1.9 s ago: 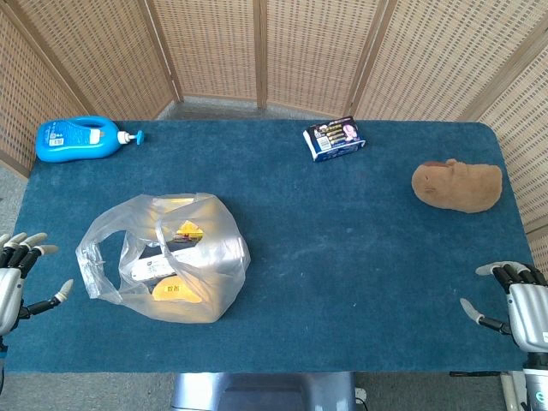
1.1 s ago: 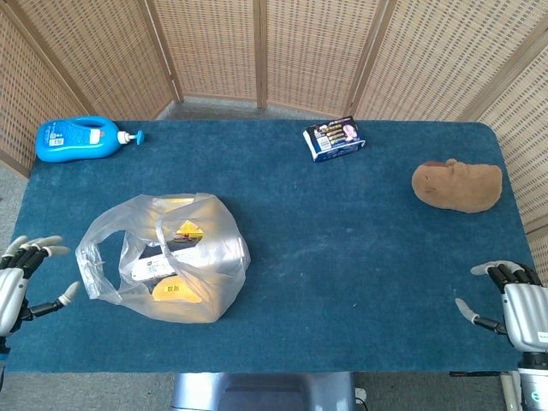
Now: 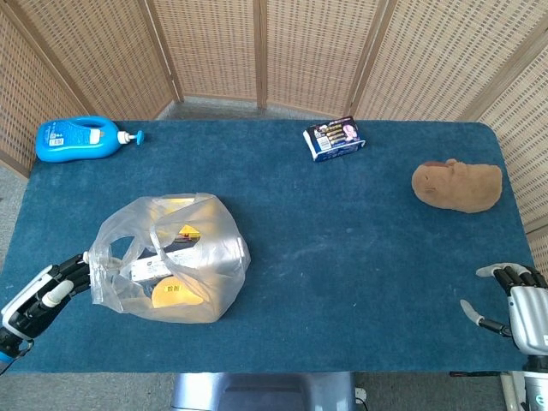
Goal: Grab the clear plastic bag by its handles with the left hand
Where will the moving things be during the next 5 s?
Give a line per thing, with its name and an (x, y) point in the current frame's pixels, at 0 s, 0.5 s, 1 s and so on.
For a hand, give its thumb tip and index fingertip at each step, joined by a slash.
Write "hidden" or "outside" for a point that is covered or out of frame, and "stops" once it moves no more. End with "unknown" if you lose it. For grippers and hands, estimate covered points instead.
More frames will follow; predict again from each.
clear plastic bag of groceries: (177, 259) (177, 257) (176, 256) (184, 256) (185, 256) (184, 256) (187, 256) (188, 256) (186, 256) (188, 256) (196, 258)
left robot hand: (71, 283)/(116, 260) (62, 261)/(121, 249) (67, 251)/(110, 238) (97, 247)/(142, 234) (105, 249)/(149, 237) (98, 255)/(142, 244) (111, 257)/(154, 246) (119, 256)/(161, 247) (111, 260)/(150, 249) (123, 259)/(163, 247) (158, 241)/(193, 237)
right robot hand: (462, 301)/(477, 273) (464, 301)/(479, 274) (467, 301)/(483, 274) (471, 303)/(488, 276) (473, 304)/(491, 276) (472, 304)/(489, 277) (472, 305)/(489, 277) (471, 304)/(488, 276) (469, 302)/(486, 275) (469, 301)/(486, 274) (477, 305)/(494, 277)

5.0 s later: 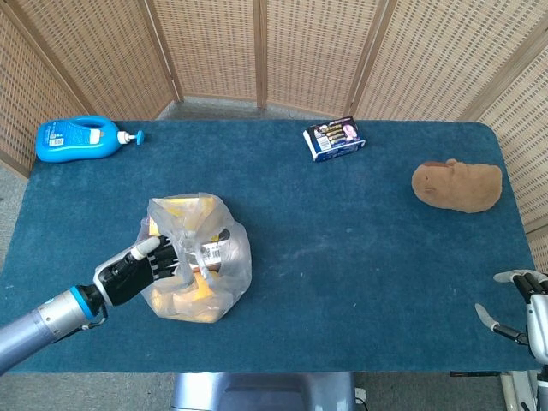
clear plastic bag of groceries: (196, 258) (195, 258) (190, 256) (189, 257) (188, 258) (189, 258) (193, 259) (196, 259) (198, 259) (204, 258) (210, 256)
left robot hand: (158, 241)/(193, 237) (137, 224)/(179, 215) (107, 212)/(155, 199) (122, 225)/(160, 214) (126, 239)/(158, 226) (134, 252)/(162, 238) (158, 241)/(191, 243) (180, 235)/(218, 243) (190, 228)/(232, 237) (196, 218)/(241, 228) (197, 202)/(241, 214)

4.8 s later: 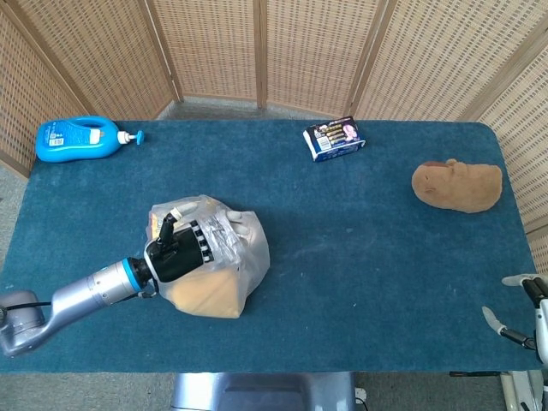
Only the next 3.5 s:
clear plastic bag of groceries: (209, 257) (211, 254) (213, 255) (213, 255) (210, 252) (218, 245) (227, 235) (223, 228)
left robot hand: (197, 205)/(241, 217) (198, 198)/(243, 208) (202, 202)/(230, 207) (204, 206)/(223, 206) (200, 202)/(216, 200) (197, 191)/(206, 191) (204, 175)/(212, 176) (215, 161)/(223, 161)

